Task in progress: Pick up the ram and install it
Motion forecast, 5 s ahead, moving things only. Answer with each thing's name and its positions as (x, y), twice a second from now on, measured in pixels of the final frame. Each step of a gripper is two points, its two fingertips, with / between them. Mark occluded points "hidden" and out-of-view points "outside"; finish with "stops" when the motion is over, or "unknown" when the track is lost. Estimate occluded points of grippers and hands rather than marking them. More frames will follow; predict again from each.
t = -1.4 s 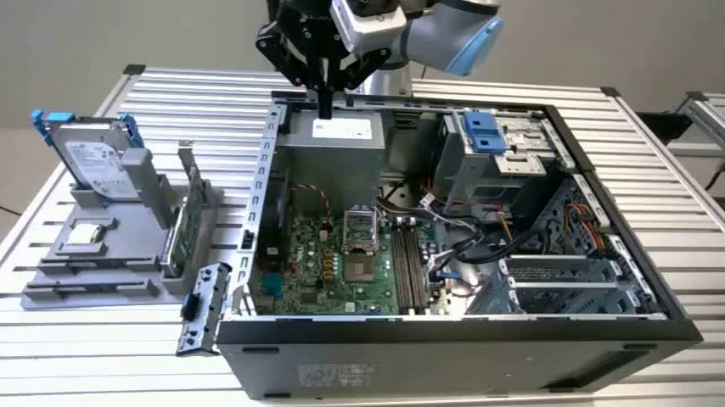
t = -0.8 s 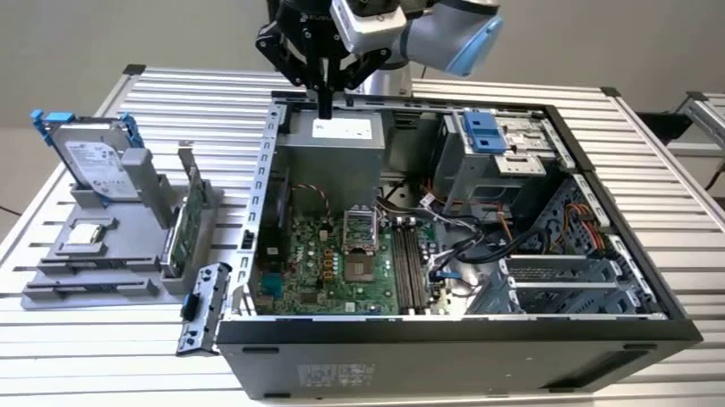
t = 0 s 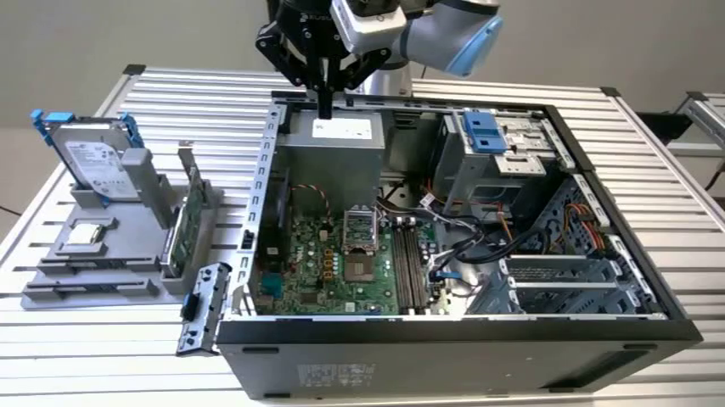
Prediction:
black robot gripper: (322, 118)/(328, 118) (318, 118)/(325, 118) (314, 118)/(321, 118) (310, 118)/(317, 118) (307, 118)/(313, 118) (299, 117)/(306, 117) (290, 117)/(297, 117) (282, 117)/(288, 117) (273, 117)/(280, 117) (263, 116)/(270, 116) (250, 116)/(257, 116)

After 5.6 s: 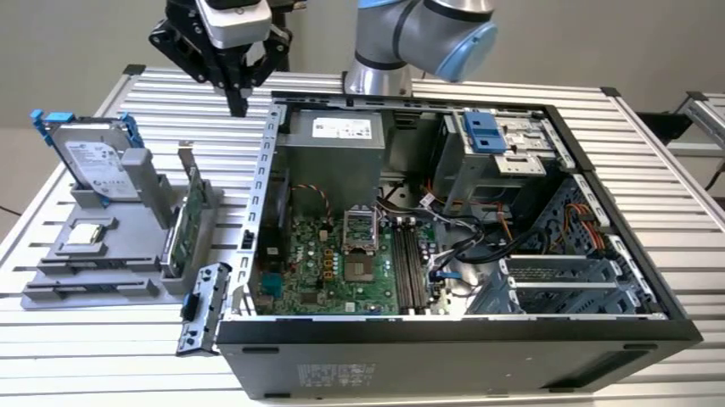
black robot gripper: (234, 115)/(241, 115) (222, 115)/(229, 115) (209, 115)/(216, 115) (196, 114)/(203, 114) (183, 114)/(190, 114) (170, 113)/(177, 113) (157, 113)/(164, 113) (145, 113)/(152, 113) (132, 112)/(139, 112) (120, 112)/(127, 112) (109, 111)/(116, 111)

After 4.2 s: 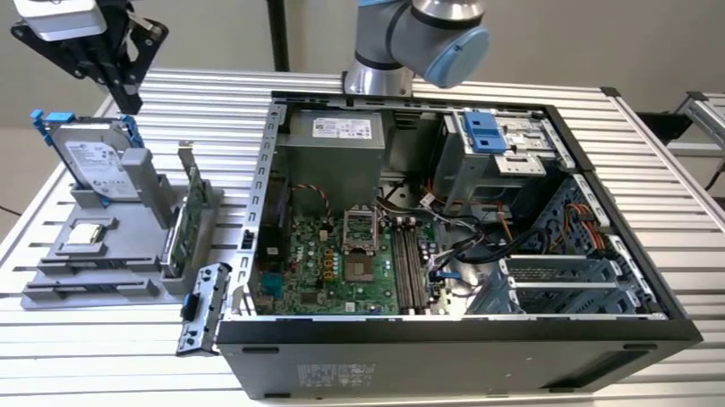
black robot gripper: (127, 112)/(134, 112) (116, 112)/(122, 112) (104, 111)/(111, 111) (93, 111)/(100, 111) (82, 111)/(88, 111) (73, 110)/(80, 110) (65, 110)/(72, 110) (57, 110)/(63, 110) (52, 110)/(59, 110) stops

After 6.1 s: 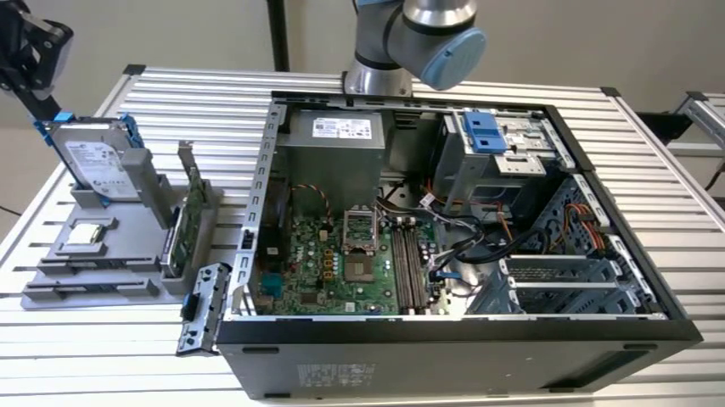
black robot gripper: (45, 119)/(52, 119) (42, 123)/(49, 123) (39, 126)/(45, 126) (35, 130)/(42, 130) (33, 133)/(40, 133) (30, 137)/(37, 137) (28, 140)/(35, 140) (25, 144)/(32, 144) (21, 147)/(28, 147) (18, 152)/(24, 152) (14, 156)/(21, 156)

